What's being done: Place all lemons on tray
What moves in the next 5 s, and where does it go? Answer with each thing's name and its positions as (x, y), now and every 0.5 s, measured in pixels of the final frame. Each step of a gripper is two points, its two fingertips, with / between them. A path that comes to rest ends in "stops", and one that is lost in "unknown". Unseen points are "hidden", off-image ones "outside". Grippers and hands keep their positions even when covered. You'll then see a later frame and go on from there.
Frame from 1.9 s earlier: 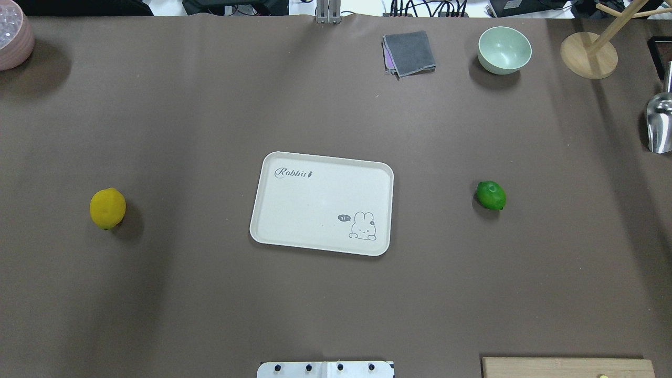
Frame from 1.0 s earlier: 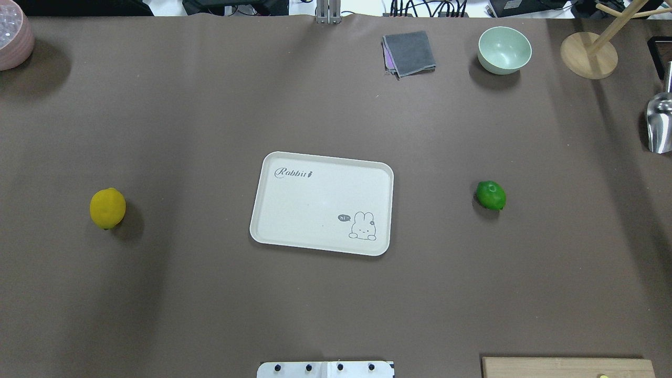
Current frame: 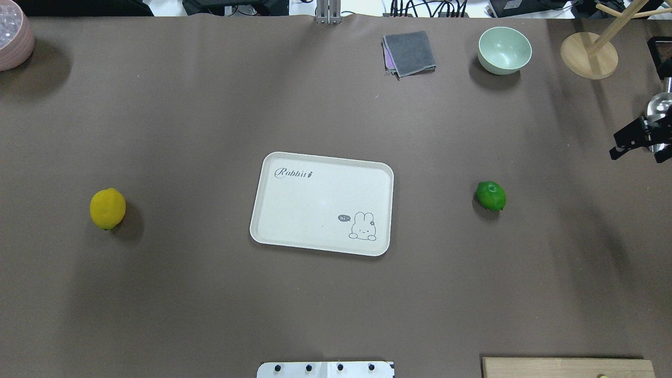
yellow lemon: (107, 208) (107, 208) (107, 208) (107, 208) (107, 208) (107, 208) (108, 208) (109, 209) (111, 209) (101, 203) (102, 179)
green lime-like lemon: (490, 195) (490, 195) (490, 195) (490, 195) (490, 195) (490, 195) (462, 190) (417, 191) (381, 194) (367, 198) (363, 198)
robot's left gripper: outside outside (10, 141)/(61, 137) (37, 176)/(84, 171) (50, 203)/(94, 197) (69, 206)/(110, 198) (83, 206)/(123, 199) (94, 208)/(122, 203) (96, 210)/(121, 205) (90, 203)/(116, 198) (69, 178)/(98, 172)
robot's right gripper: (614, 155)/(656, 158) (544, 163)/(584, 164) (494, 171)/(531, 167) (477, 186)/(512, 179) (476, 199)/(510, 191) (476, 200)/(498, 195) (460, 187)/(480, 183) (402, 183)/(424, 179) (368, 201)/(390, 197) (353, 203)/(378, 198) (364, 177)/(400, 172)

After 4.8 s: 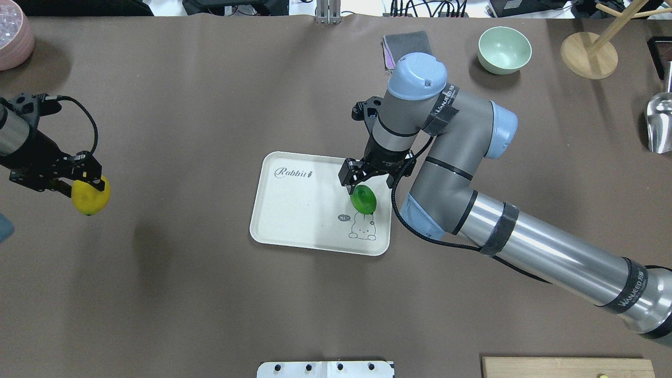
yellow lemon: (90, 194) (117, 158) (147, 126) (209, 137) (268, 159) (295, 178) (300, 193) stops
robot's left gripper: (75, 192)/(102, 187) (78, 157)/(110, 151) (130, 126)/(163, 119) (193, 139)/(224, 133) (265, 157)/(292, 152) (282, 178)/(308, 173) (287, 190)/(312, 186) (275, 192)/(314, 186) (230, 168)/(271, 161) (126, 155)/(170, 154) (13, 164)/(58, 170)
robot's right gripper: (352, 192)/(387, 186) (401, 169)/(435, 164) (478, 172)/(508, 160) (565, 160)/(597, 147) (654, 152)/outside outside outside outside outside outside outside

